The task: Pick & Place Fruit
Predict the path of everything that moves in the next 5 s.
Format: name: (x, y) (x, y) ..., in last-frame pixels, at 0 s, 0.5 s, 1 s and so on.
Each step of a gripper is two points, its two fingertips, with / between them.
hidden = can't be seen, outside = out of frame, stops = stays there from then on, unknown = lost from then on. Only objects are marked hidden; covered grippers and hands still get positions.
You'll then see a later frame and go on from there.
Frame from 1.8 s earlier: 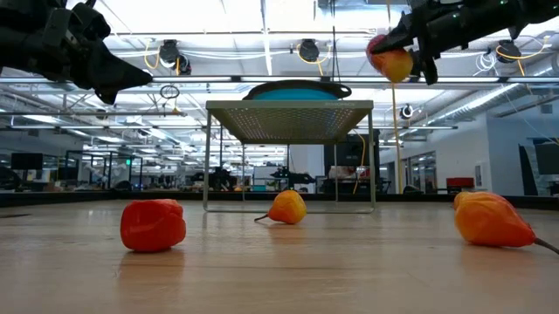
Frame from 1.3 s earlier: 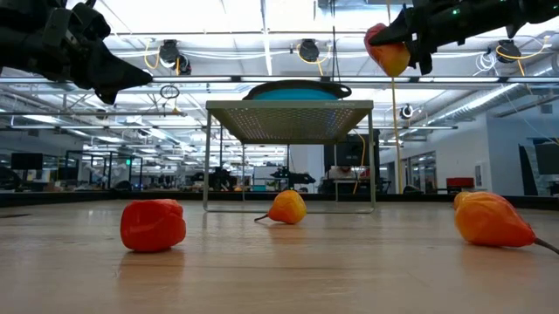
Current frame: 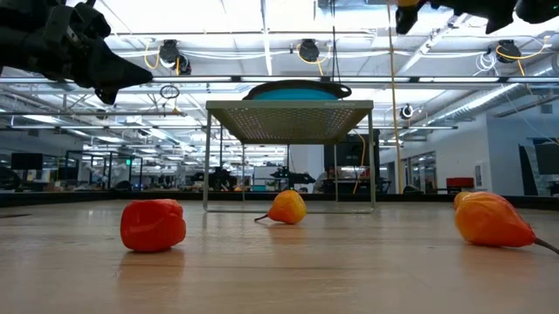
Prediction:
red and yellow fruit: (407, 0) hidden hidden hidden hidden hidden hidden (382, 45) (367, 38) (342, 28) (321, 33)
robot's right gripper: outside outside outside outside outside outside (374, 21)/(382, 38) (373, 31)/(383, 47) (367, 30)/(377, 43) (332, 12)/(342, 21) (304, 21)/(313, 26)

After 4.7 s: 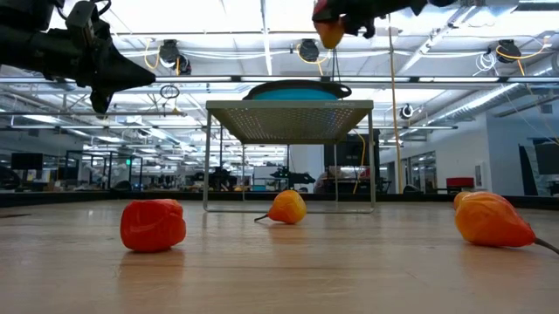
red and yellow fruit: (328, 24) (317, 40) (305, 56) (299, 68) (302, 74) (302, 80) (302, 80) hidden hidden hidden hidden
robot's right gripper: (320, 13)/(331, 20) (293, 30)/(300, 34) (290, 58)/(295, 58) (293, 67)/(297, 66) (298, 74)/(301, 72) (298, 83)/(302, 81) (298, 83)/(302, 81) (295, 77)/(301, 76) (293, 69)/(299, 70) (293, 69)/(296, 72) (300, 46)/(301, 47)

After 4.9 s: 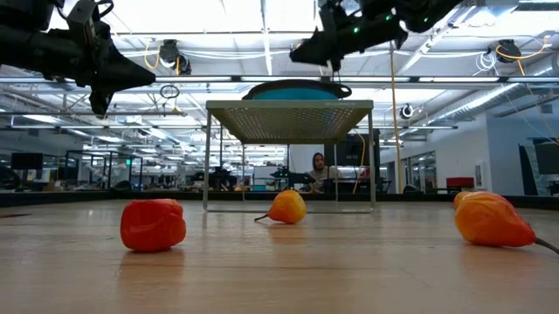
robot's right gripper: (296, 53)/(298, 55) (319, 14)/(319, 14) (359, 15)/(358, 15) (428, 48)/(428, 48) (503, 54)/(503, 54) (556, 49)/(557, 51) outside outside outside outside outside

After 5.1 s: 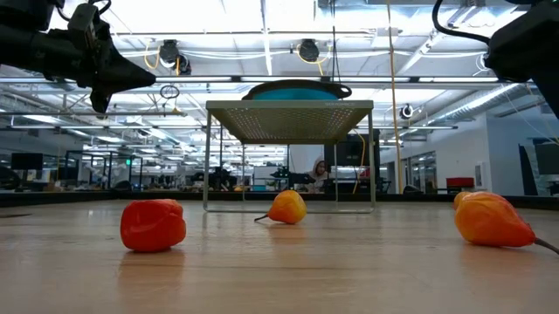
brownish yellow fruit: hidden hidden hidden hidden hidden hidden hidden hidden (368, 0) (362, 2) (356, 5)
robot's left gripper: (156, 81)/(156, 79) (156, 81)/(156, 79) (156, 82)/(156, 79) (156, 81)/(156, 79) (158, 71)/(158, 69) (158, 70)/(158, 67) (159, 61)/(159, 59) stops
robot's right gripper: outside outside (554, 211)/outside outside (449, 131)/(474, 155) (379, 1)/(380, 39) outside outside outside outside outside

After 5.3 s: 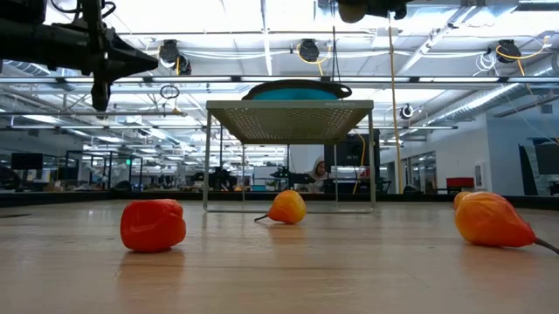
brownish yellow fruit: (352, 6) (328, 34) (309, 56) hidden hidden hidden hidden hidden hidden hidden hidden
robot's right gripper: (343, 1)/(351, 6) (315, 13)/(323, 17) (304, 57)/(312, 61) (301, 77)/(309, 81) (306, 81)/(314, 85) (305, 80)/(314, 85) (309, 58)/(318, 64) (327, 21)/(331, 28) (353, 8)/(352, 9) (393, 13)/(393, 13) (423, 50)/(423, 50)

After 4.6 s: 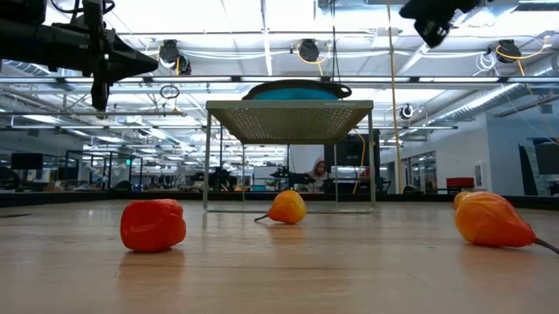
robot's right gripper: (402, 18)/(402, 19) (426, 59)/(426, 59) (476, 110)/(475, 111) (488, 110)/(489, 118) (485, 124)/(497, 140) (461, 147)/(489, 161) (450, 165)/(481, 176) (446, 184)/(478, 191) (450, 194)/(481, 198) (454, 195)/(476, 198) (458, 196)/(472, 197)

